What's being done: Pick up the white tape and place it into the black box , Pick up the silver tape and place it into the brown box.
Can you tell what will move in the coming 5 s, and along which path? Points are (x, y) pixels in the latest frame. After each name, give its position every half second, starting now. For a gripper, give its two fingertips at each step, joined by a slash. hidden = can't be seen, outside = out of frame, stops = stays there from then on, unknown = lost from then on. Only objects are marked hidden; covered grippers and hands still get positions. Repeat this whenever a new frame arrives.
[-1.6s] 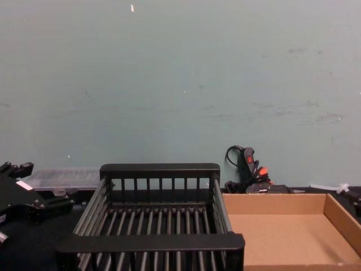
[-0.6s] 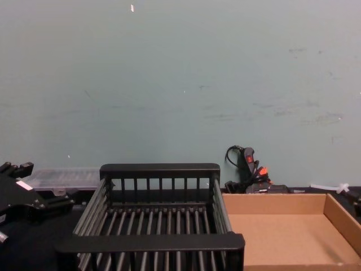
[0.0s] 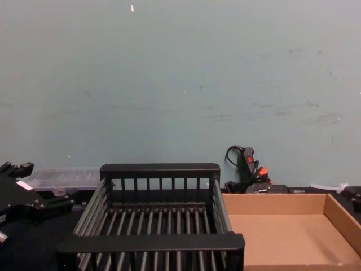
robot's right gripper: (348, 187)/outside (342, 190)/outside (334, 207)/outside (331, 257)/outside outside outside outside outside outside outside outside

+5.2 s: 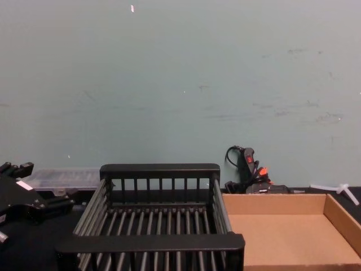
silver duct tape roll: hidden hidden (338, 270) (338, 241) (329, 200) (307, 189) (297, 201) (291, 216) (291, 236) (292, 240) (292, 240)
robot's right gripper: outside outside outside (347, 232)/(354, 227) (337, 181)/(344, 177) (312, 171)/(319, 168) (300, 188)/(306, 185) (294, 204)/(300, 202) (292, 205)/(301, 201) (284, 208)/(307, 198) (280, 210)/(312, 196)

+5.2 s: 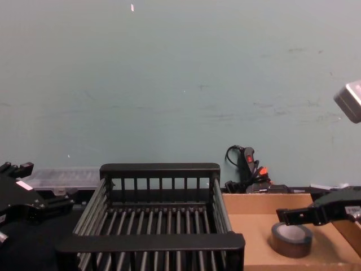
robot's right gripper: (280, 210)/(312, 196) (281, 196)/(314, 182) (288, 193)/(323, 179) (297, 233)/(332, 214) (272, 244)/(304, 221) outside/(279, 249) outside/(250, 266) outside outside outside outside

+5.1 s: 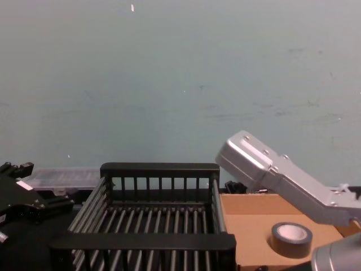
robot's right gripper: outside outside outside outside outside outside outside outside outside outside (191, 253)/(194, 249)

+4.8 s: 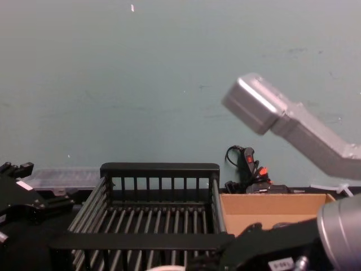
white tape roll: (171, 270) (179, 247) (187, 224) (189, 209) (181, 206) (174, 203) (175, 209) (182, 233) (184, 239) stops
robot's right gripper: (191, 267)/(194, 263) (195, 231)/(198, 228) (207, 191)/(210, 188) (207, 175)/(210, 172) (199, 166)/(202, 164) (187, 175)/(191, 173) (188, 180)/(191, 178) (182, 183)/(193, 175) (174, 189)/(200, 170) (171, 191)/(203, 168) (187, 167)/(221, 145)

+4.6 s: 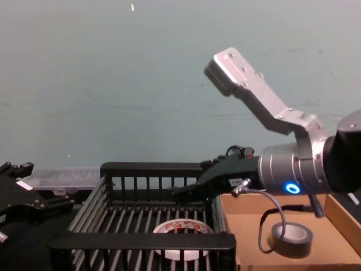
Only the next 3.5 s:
robot's right gripper: (170, 188)/(203, 165) (197, 162)/(231, 140) (257, 153)/(295, 132) (287, 174)/(327, 151) (296, 195)/(336, 169) (297, 199)/(337, 172) stops

